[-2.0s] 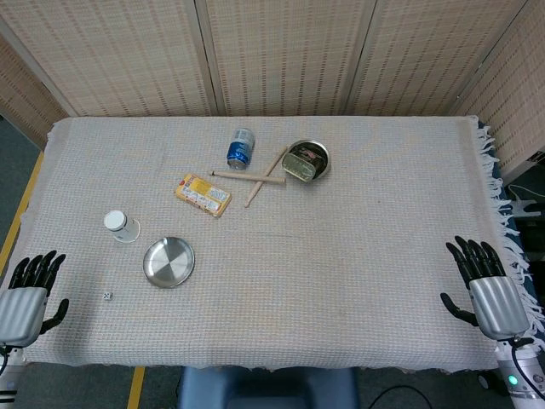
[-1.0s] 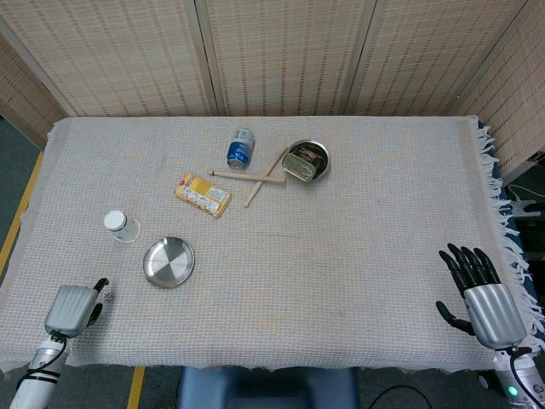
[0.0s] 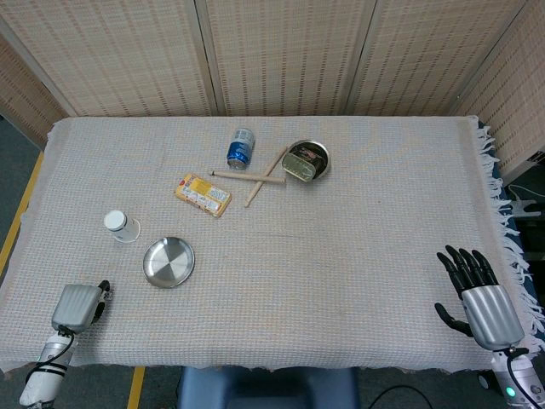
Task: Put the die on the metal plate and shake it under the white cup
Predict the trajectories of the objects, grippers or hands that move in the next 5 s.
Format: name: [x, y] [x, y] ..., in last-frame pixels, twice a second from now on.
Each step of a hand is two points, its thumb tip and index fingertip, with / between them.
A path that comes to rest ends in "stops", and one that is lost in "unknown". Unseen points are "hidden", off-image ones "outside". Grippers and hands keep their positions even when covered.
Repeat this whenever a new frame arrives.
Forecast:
small white die: [107, 296] [108, 295] [136, 277] [167, 266] [172, 268] stops
white paper cup: [122, 227] [122, 227] [122, 227] [122, 227] [122, 227] [122, 227] [122, 227] [122, 227] [124, 227] [135, 229] [152, 247]
left robot hand: [102, 303]/[108, 288] [105, 301]/[108, 287] [134, 283]/[138, 270] [162, 272]/[167, 255] [162, 267]/[169, 245] [135, 248]/[140, 210] [118, 239]/[123, 203] [115, 237]/[120, 207] [116, 234]/[120, 208] [124, 237]/[129, 211] [138, 256]/[144, 229]

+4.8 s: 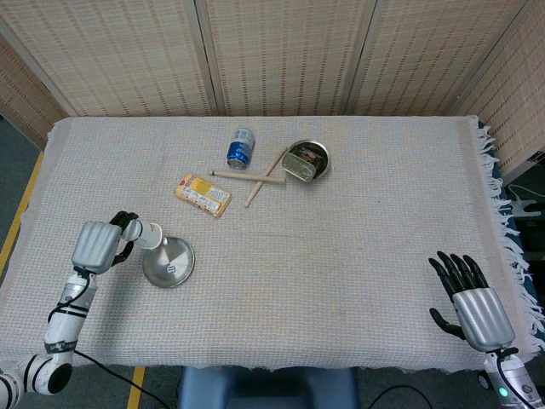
small white die: [171, 269] hidden hidden hidden hidden hidden hidden hidden hidden [161, 263] [161, 263]
white paper cup: [145, 233] [161, 262] [163, 266] [156, 255] [167, 273] [161, 264] [159, 260] [157, 258] [154, 255] [140, 250] [117, 249]
left robot hand: [131, 244]/[136, 216] [146, 271]/[154, 244] [151, 273]/[159, 248] [144, 265]/[153, 238] [155, 281]/[164, 254] [149, 273]/[160, 248] [149, 270]/[158, 245] [147, 269]/[157, 243] [143, 267]/[155, 241] [128, 258]/[136, 232] [108, 257]/[113, 232]

